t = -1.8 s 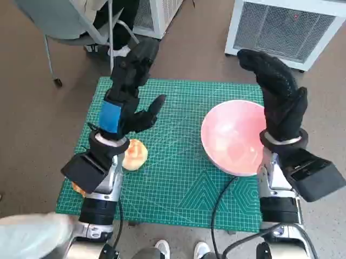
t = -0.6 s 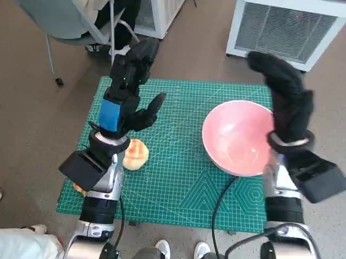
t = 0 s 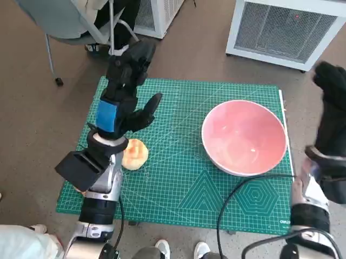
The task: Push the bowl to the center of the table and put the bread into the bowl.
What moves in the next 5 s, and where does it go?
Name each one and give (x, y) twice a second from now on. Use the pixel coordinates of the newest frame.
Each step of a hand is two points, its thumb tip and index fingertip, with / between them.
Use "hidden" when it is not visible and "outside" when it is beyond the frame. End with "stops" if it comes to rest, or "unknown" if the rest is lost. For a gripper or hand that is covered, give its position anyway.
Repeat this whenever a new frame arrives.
pink bowl: (243, 138) (243, 138) (243, 138) (242, 136) (228, 130) (213, 129) (207, 128) stops
hand on the left: (161, 94)/(153, 42) (160, 96)/(153, 45) (160, 96)/(152, 46) (155, 97)/(147, 47) (146, 98)/(136, 50) (141, 99)/(130, 51) (127, 114)/(123, 67) (107, 138)/(116, 92) (87, 162)/(108, 118) (78, 187)/(111, 146) (73, 200)/(112, 163)
hand on the right: (345, 101)/(318, 65) (345, 113)/(327, 91) (339, 122)/(307, 107) (308, 115)/(285, 107) (290, 106)/(269, 100) (275, 99)/(255, 95) (279, 93)/(251, 85) (295, 87)/(255, 70) (310, 82)/(258, 55) (311, 88)/(249, 56) (313, 88)/(249, 56)

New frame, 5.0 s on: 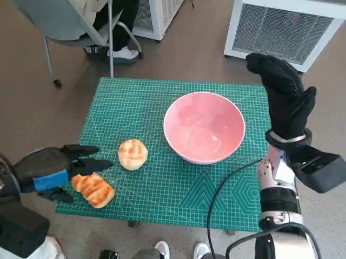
oblong ridged bread loaf: (95, 186) (95, 186) (96, 185) (97, 183) (96, 182) (105, 158) (121, 118) (141, 105) (163, 110) (186, 115) (196, 121)
hand on the left: (73, 200)/(112, 163) (72, 208)/(112, 174) (77, 211)/(114, 176) (88, 204)/(118, 176) (93, 197)/(118, 178) (102, 174)/(126, 154) (116, 135)/(143, 112) (135, 122)/(163, 98) (158, 124)/(186, 102) (181, 127)/(210, 107) (178, 132)/(206, 108)
hand on the right: (313, 88)/(249, 56) (311, 87)/(247, 57) (311, 87)/(247, 57) (310, 88)/(247, 59) (308, 89)/(245, 61) (309, 90)/(247, 62) (311, 91)/(249, 62) (315, 92)/(253, 63) (321, 94)/(258, 63) (326, 96)/(262, 63) (327, 97)/(263, 63)

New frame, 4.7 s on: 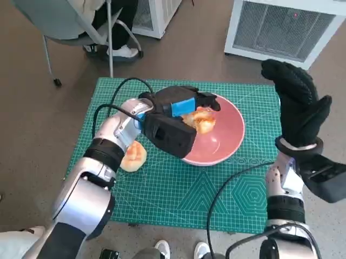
oblong ridged bread loaf: (195, 117) (196, 123) (198, 130) (199, 135) stops
round bread bun: (134, 154) (134, 154) (134, 154) (134, 154) (134, 154) (134, 154) (134, 153) (134, 149) (142, 125) (162, 102) (191, 102)
hand on the left: (190, 128)/(219, 108) (170, 134)/(197, 107) (150, 140)/(175, 107) (134, 146)/(156, 108) (133, 154)/(155, 120) (132, 163)/(153, 131) (133, 166)/(152, 138) (134, 162)/(151, 138) (143, 139)/(159, 115) (162, 118)/(180, 92) (189, 116)/(210, 93)

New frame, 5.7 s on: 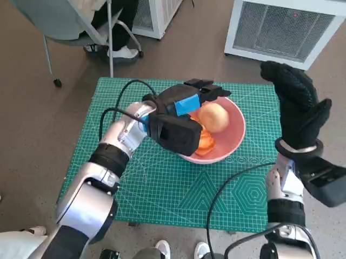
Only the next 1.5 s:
round bread bun: (213, 117) (217, 129) stops
hand on the left: (199, 127)/(230, 93) (205, 119)/(218, 72) (202, 102)/(194, 44) (197, 99)/(181, 37)
hand on the right: (329, 100)/(263, 65) (330, 103)/(264, 66) (335, 100)/(266, 60) (337, 98)/(267, 56)

